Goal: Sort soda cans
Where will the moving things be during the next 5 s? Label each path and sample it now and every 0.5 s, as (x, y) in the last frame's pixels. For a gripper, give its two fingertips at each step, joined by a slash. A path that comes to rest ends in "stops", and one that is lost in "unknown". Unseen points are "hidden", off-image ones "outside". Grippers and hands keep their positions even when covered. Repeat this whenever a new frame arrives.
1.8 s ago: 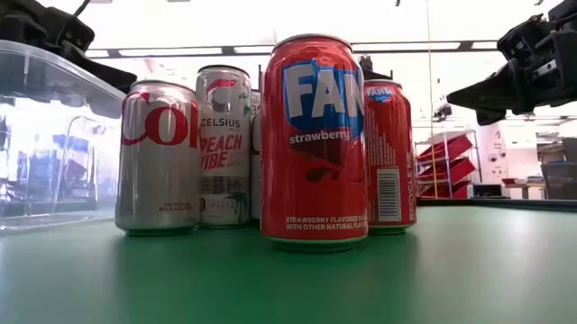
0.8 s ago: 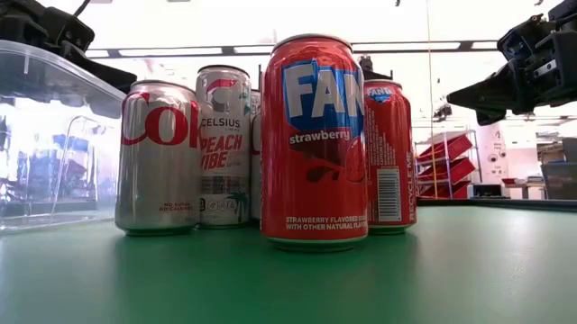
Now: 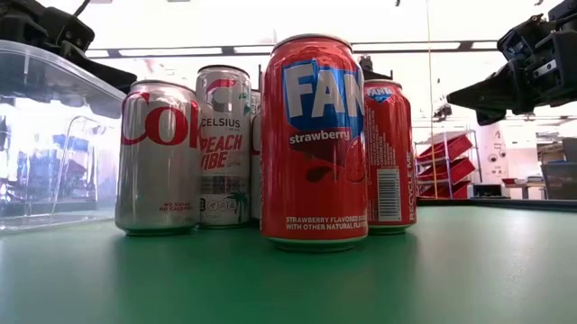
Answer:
left gripper: (137, 78)/(137, 76) (137, 78)/(137, 76) (137, 78)/(137, 76) (140, 79)/(137, 74) (151, 64)/(142, 52) (160, 37)/(156, 23) (174, 56)/(185, 45) (190, 74)/(207, 65) (207, 91)/(223, 82) (224, 109)/(240, 100) (228, 107)/(244, 100)
right gripper: (447, 100)/(447, 96) (447, 100)/(447, 96) (446, 79)/(446, 76) (443, 54)/(444, 51) (422, 32)/(424, 26) (388, 40)/(392, 28) (376, 58)/(382, 40) (375, 67)/(384, 45) (382, 71)/(393, 44) (390, 76)/(402, 44) (391, 73)/(402, 42)

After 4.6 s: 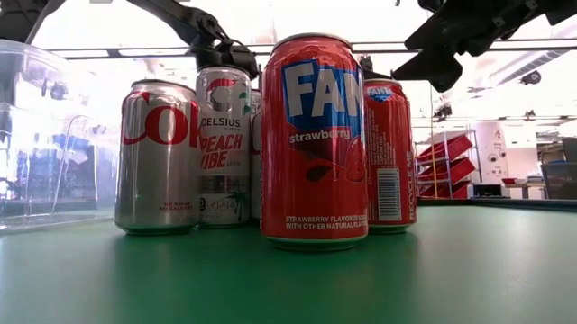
left gripper: (227, 112)/(243, 103) (228, 106)/(244, 99) (229, 100)/(245, 95) (262, 82)/(276, 77) (289, 99)/(301, 94) (292, 123)/(304, 118) (291, 133)/(303, 129) (289, 121)/(301, 117) outside outside outside
right gripper: (391, 76)/(404, 44) (391, 72)/(402, 42) (390, 68)/(400, 40) (396, 50)/(406, 22) (402, 46)/(412, 20) (403, 51)/(412, 26) (402, 53)/(410, 26) (400, 54)/(402, 27) (390, 40)/(390, 13) (375, 28)/(377, 4) (365, 34)/(366, 2)

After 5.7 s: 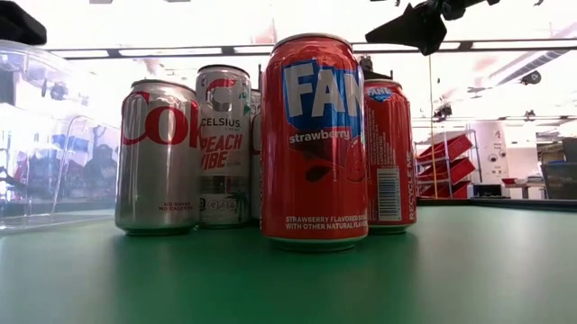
clear plastic bin: (47, 140) (60, 121) (94, 126) (143, 148) (182, 165) (182, 165) hidden hidden hidden (171, 166) (172, 166)
left gripper: outside (32, 79)/(41, 76) (64, 97)/(73, 94) (118, 125)/(124, 124) (161, 148)/(166, 148) (162, 146)/(168, 146) (163, 147)/(169, 147) (161, 147)/(168, 147) (153, 147)/(163, 146) (144, 148)/(159, 146) (154, 132)/(175, 130)
right gripper: (365, 37)/(370, 0) (366, 35)/(371, 0) (372, 33)/(377, 0) (381, 31)/(387, 0) (389, 30)/(395, 0) stops

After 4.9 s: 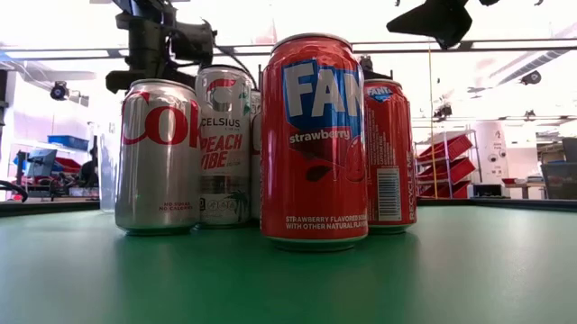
left gripper: (146, 142)/(168, 140) (187, 92)/(202, 88) (264, 101)/(278, 95) (291, 127)/(305, 121) (290, 134)/(305, 129) (283, 121)/(298, 117) (273, 76)/(299, 66) (260, 26)/(305, 5) outside outside outside
right gripper: (387, 26)/(393, 0) outside (362, 9)/(370, 0) (375, 28)/(379, 0) (392, 37)/(397, 0) (392, 32)/(397, 0) (387, 23)/(393, 0) outside outside outside outside

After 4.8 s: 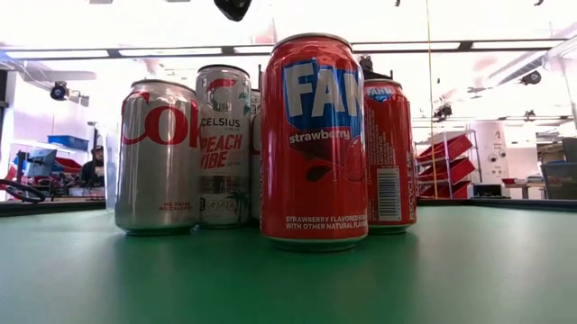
clear plastic bin: (570, 63) (518, 71) (478, 89) (454, 119) (431, 149) (420, 167) (427, 166) stops
right gripper: outside outside (504, 43)/(512, 42) (474, 88)/(480, 87) (443, 132)/(448, 132) (427, 159)/(431, 159) (432, 157)/(437, 157) (435, 156)/(439, 156) (433, 155)/(438, 155) (426, 151)/(431, 151) (418, 148)/(424, 148)

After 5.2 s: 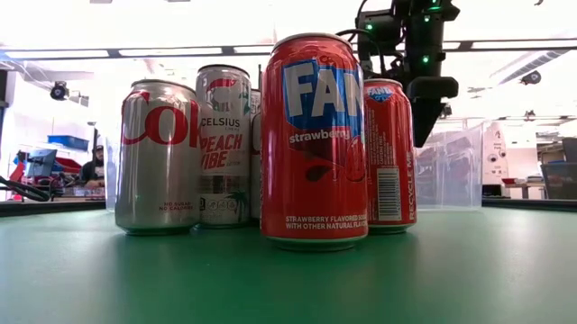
clear plastic bin: (426, 166) (417, 165) (412, 164) (416, 165) (423, 166) stops
right gripper: (416, 148)/(421, 148) (398, 140)/(404, 140) (388, 137)/(393, 137) (398, 140)/(404, 140) (416, 144)/(422, 144) (420, 145)/(426, 145) stops

